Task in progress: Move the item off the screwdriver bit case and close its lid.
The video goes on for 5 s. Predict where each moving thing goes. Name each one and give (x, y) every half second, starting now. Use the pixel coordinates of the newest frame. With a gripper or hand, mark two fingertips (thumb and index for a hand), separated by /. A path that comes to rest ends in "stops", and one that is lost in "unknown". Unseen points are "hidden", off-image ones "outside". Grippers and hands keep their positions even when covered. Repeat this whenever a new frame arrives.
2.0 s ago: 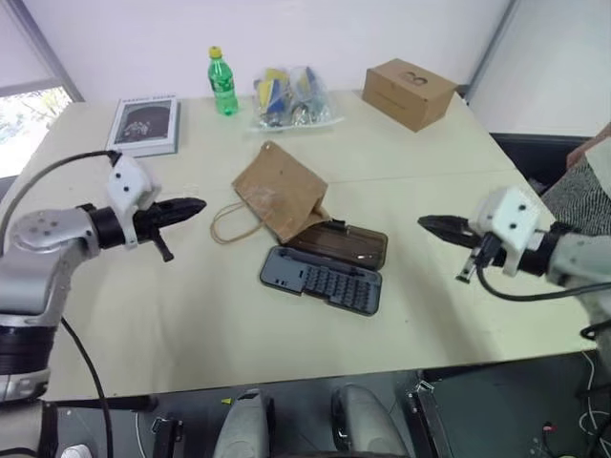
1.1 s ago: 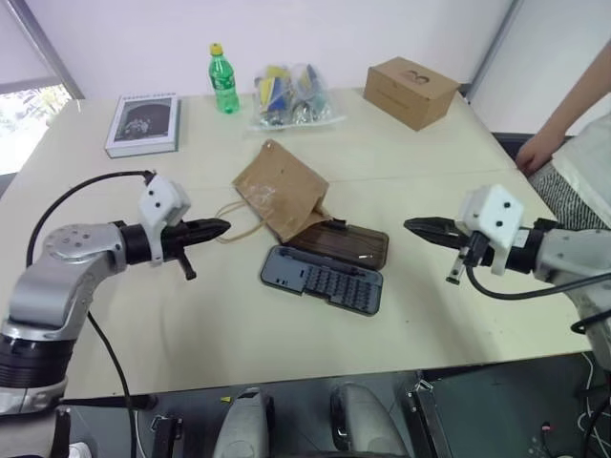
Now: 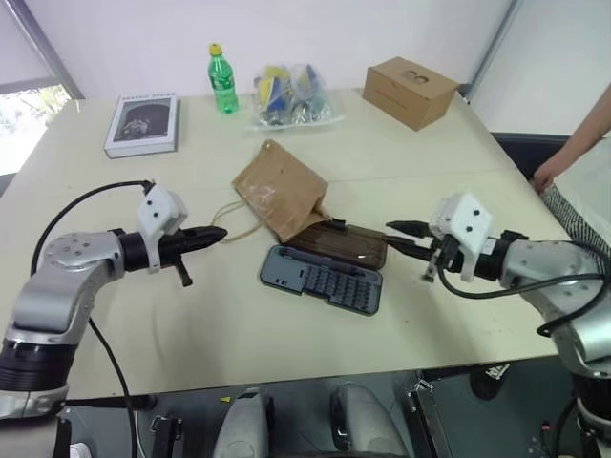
brown paper bag: (279, 192) (279, 192) (279, 192) (277, 188) (352, 153) (432, 169) (453, 176) stops
grey screwdriver bit case with translucent lid: (325, 263) (325, 263) (325, 263) (325, 263) (325, 263) (325, 263) (325, 263) (325, 263) (325, 263) (323, 257) (318, 240)
left gripper: (227, 231)/(226, 234) (231, 232)/(230, 235) (237, 240)/(236, 243) (236, 241)/(235, 244) (240, 244)/(239, 247) (246, 244)/(245, 247) (248, 242)/(247, 245) (249, 238)/(248, 240) (256, 246)/(255, 249) (258, 253)/(257, 256) (256, 252)/(255, 255)
right gripper: (385, 224)/(382, 239) (355, 188)/(326, 222) (335, 182)/(306, 203) (318, 187)/(311, 195) (381, 161)/(378, 165) (448, 187)/(446, 191) (448, 187)/(426, 207) (407, 201)/(377, 233) (381, 206)/(359, 238) (370, 214)/(358, 237) (368, 223)/(367, 226)
human hand: (540, 191)/(534, 190) (539, 193)/(531, 190) (537, 188)/(531, 186) (533, 187)/(526, 184) (584, 179)/(573, 166) outside outside outside outside outside outside

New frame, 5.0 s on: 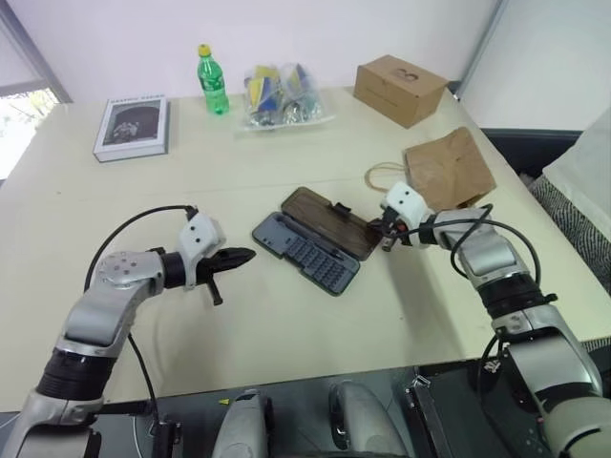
grey screwdriver bit case with translucent lid: (318, 240) (307, 270) (299, 285) stops
left gripper: (256, 252)/(255, 255) (256, 247)/(255, 249) (256, 244)/(255, 247) (256, 246)/(255, 249) (257, 244)/(256, 247) (257, 245)/(256, 248) (262, 266)/(261, 268) (255, 306)/(254, 309) (266, 312)/(265, 314) (260, 311)/(259, 314) (259, 311)/(258, 314)
right gripper: (368, 223)/(367, 226) (342, 230)/(342, 233) (325, 235)/(325, 238) (322, 228)/(322, 231) (327, 230)/(327, 233) (329, 216)/(334, 248) (342, 192)/(341, 235) (350, 194)/(339, 237) (335, 207)/(328, 249) (337, 221)/(327, 255) (327, 232)/(324, 241)

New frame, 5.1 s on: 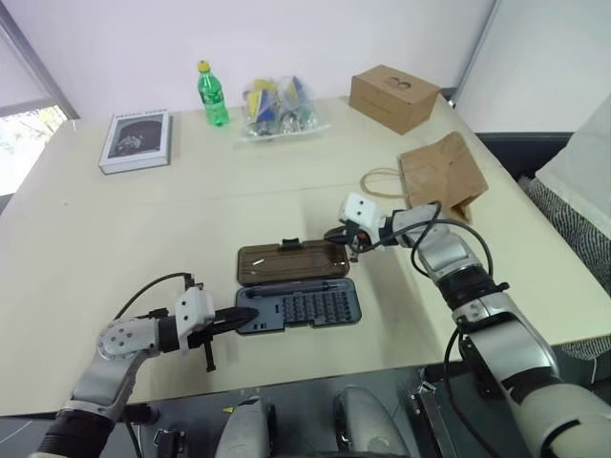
left gripper: (259, 311)/(258, 314) (259, 311)/(258, 314) (259, 311)/(259, 314) (259, 311)/(258, 314) (259, 311)/(258, 313) (258, 309)/(257, 311) (258, 307)/(257, 310) (259, 306)/(259, 309) (259, 304)/(258, 307) (267, 294)/(267, 297) (280, 278)/(279, 281)
right gripper: (325, 234)/(324, 238) (325, 239)/(323, 248) (324, 237)/(320, 258) (323, 227)/(320, 252) (322, 222)/(320, 243) (321, 229)/(320, 240) (322, 231)/(322, 235) (328, 225)/(327, 230) (334, 229)/(334, 232) (339, 230)/(339, 233) (342, 228)/(342, 232)

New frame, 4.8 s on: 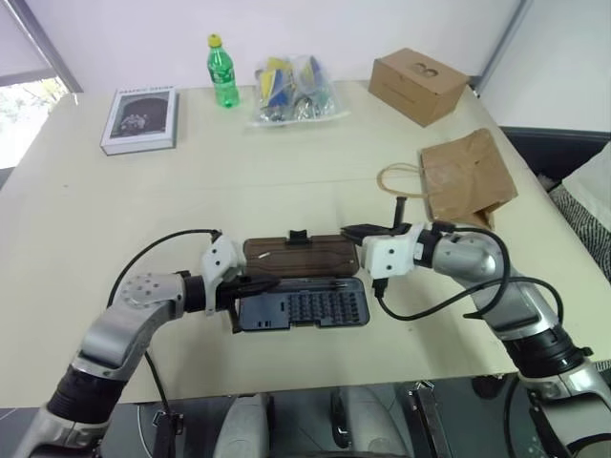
grey screwdriver bit case with translucent lid: (303, 281) (302, 280) (302, 280) (302, 280) (302, 280) (302, 280) (295, 269) (291, 262) (287, 283) (281, 280) (279, 275)
left gripper: (281, 280)/(280, 282) (278, 277)/(277, 280) (279, 276)/(278, 279) (273, 281)/(272, 283) (274, 293)/(273, 296) (274, 296)/(273, 299) (274, 299)/(273, 302) (273, 302)/(272, 304) (269, 284)/(268, 287) (267, 302)/(266, 304) (266, 296)/(265, 299)
right gripper: (341, 228)/(341, 233) (343, 227)/(343, 231) (343, 227)/(343, 231) (345, 221)/(344, 225) (340, 205)/(334, 240) (338, 212)/(329, 244) (336, 220)/(331, 237) (335, 229)/(334, 232) (324, 236)/(324, 239) (311, 228)/(311, 231) (313, 226)/(313, 229)

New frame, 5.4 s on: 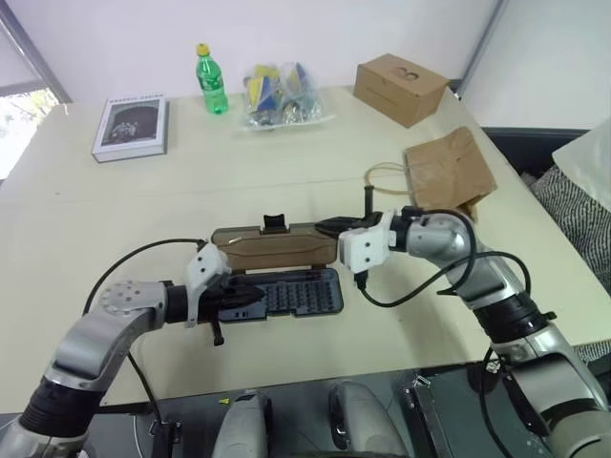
grey screwdriver bit case with translucent lid: (277, 271) (277, 271) (277, 271) (277, 271) (280, 274) (285, 275) (286, 277) (288, 292) stops
left gripper: (264, 292)/(264, 295) (275, 260)/(274, 263) (238, 204)/(237, 207) (231, 221)/(230, 224) (236, 240)/(235, 243) (239, 243)/(238, 246) (247, 237)/(246, 240) (235, 265)/(234, 268) (241, 280)/(240, 283) (245, 236)/(244, 239) (264, 220)/(263, 222)
right gripper: (314, 224)/(314, 227) (316, 224)/(316, 227) (316, 225)/(316, 228) (316, 225)/(316, 228) (317, 225)/(317, 228) (335, 221)/(338, 247) (380, 213)/(381, 255) (393, 216)/(391, 257) (383, 216)/(377, 255) (353, 238)/(350, 253) (327, 266)/(327, 269)

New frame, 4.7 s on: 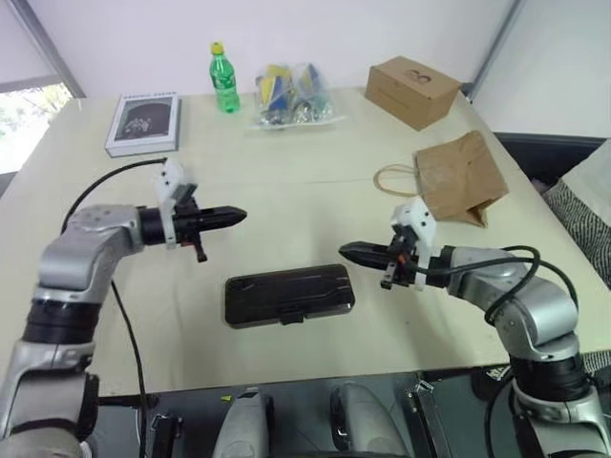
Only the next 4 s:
left gripper: (246, 213)/(245, 216) (270, 226)/(269, 229) (286, 243)/(285, 246) (295, 255)/(294, 258) (298, 261)/(296, 264) (301, 266)/(299, 269) (297, 267)/(295, 270) (288, 270)/(286, 273) (292, 266)/(290, 269)
right gripper: (339, 249)/(339, 252) (319, 281)/(320, 284) (301, 317)/(301, 320) (292, 326)/(293, 329) (288, 322)/(289, 325) (284, 319)/(284, 322) (278, 317)/(279, 320) stops
human hand: outside outside (594, 181)/(583, 178) (550, 172)/(539, 171) (532, 168)/(523, 165) (518, 165)/(512, 162) (518, 167)/(513, 164) (522, 172)/(516, 169) (533, 176)/(527, 173)

